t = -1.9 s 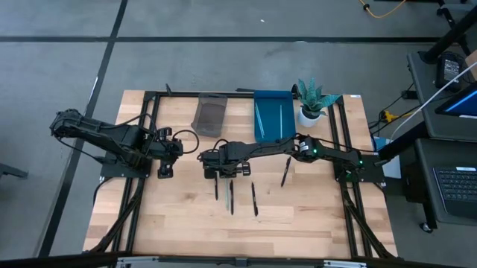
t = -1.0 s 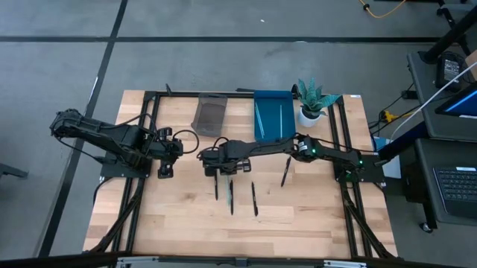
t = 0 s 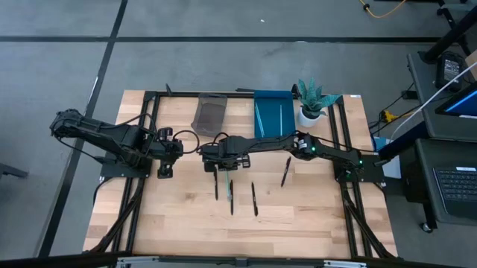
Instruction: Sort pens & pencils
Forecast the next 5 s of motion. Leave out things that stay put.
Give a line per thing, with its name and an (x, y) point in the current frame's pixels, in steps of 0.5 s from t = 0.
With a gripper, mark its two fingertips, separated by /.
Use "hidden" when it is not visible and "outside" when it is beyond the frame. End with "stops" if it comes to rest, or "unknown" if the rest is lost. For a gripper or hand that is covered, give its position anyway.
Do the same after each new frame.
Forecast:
robot's right gripper: (224, 168)/(226, 168) (224, 170)/(229, 169) (224, 170)/(229, 170) (225, 171)/(225, 171) (225, 170)/(225, 170) (225, 168)/(225, 168) (225, 168)/(225, 168) (222, 170)/(227, 170) (223, 173)/(228, 172) (228, 173)/(233, 172) (231, 172)/(236, 172)

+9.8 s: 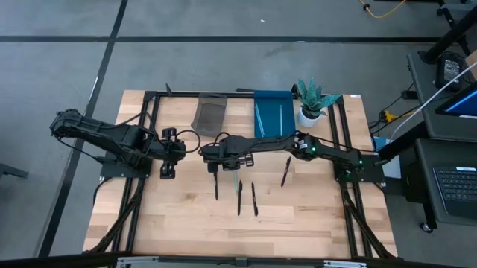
light green pencil: (236, 178) (236, 178) (236, 177) (236, 177) (236, 177) (237, 176) (240, 174) (242, 169) (248, 152) (254, 134) (261, 118)
robot's right gripper: (229, 168)/(230, 168) (231, 169)/(233, 168) (232, 170)/(238, 169) (232, 172)/(236, 171) (233, 172)/(234, 171) (231, 169)/(233, 169) (233, 167)/(235, 166) (241, 160)/(242, 160) (246, 147)/(247, 147) (251, 125)/(252, 124) (259, 108)/(260, 108)

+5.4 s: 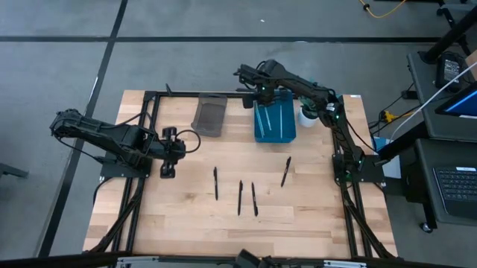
robot's left gripper: (183, 153)/(183, 157) (185, 152)/(185, 156) (186, 152)/(186, 155) (187, 151)/(187, 155) (187, 151)/(186, 155) (183, 151)/(183, 155) (185, 156)/(185, 159) (200, 171)/(201, 174) (204, 182)/(205, 185) (221, 177)/(223, 179) (229, 178)/(232, 180)
robot's right gripper: (264, 107)/(265, 107) (271, 111)/(273, 110) (271, 112)/(273, 111) (268, 112)/(274, 110) (261, 122)/(266, 121) (245, 153)/(249, 151) (248, 180)/(252, 179) (245, 151)/(248, 148) (266, 100)/(270, 98) (280, 84)/(284, 81) (291, 74)/(295, 71)

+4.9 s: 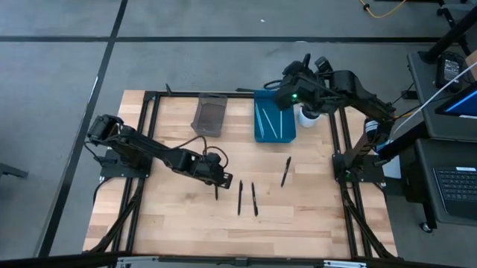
robot's left gripper: (223, 181)/(226, 182) (241, 173)/(243, 174) (231, 169)/(234, 170) (220, 175)/(222, 175) (218, 177)/(218, 178) (214, 178)/(216, 178) (214, 180)/(217, 181) stops
robot's right gripper: (289, 76)/(293, 73) (293, 73)/(297, 70) (294, 72)/(298, 68) (308, 60)/(312, 56) stops

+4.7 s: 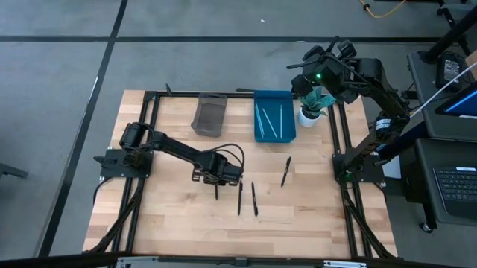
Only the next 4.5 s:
black pen: (216, 183) (215, 183) (215, 183) (215, 183) (215, 183) (214, 178) (213, 169) (211, 161) (209, 144) (205, 114)
robot's left gripper: (216, 182)/(220, 182) (214, 182)/(218, 182) (214, 182)/(218, 182) (215, 182)/(217, 182) (216, 182)/(217, 182) (216, 182)/(217, 182) (214, 172)/(216, 173) (212, 160)/(214, 161) (208, 141)/(210, 142) (205, 114)/(207, 115)

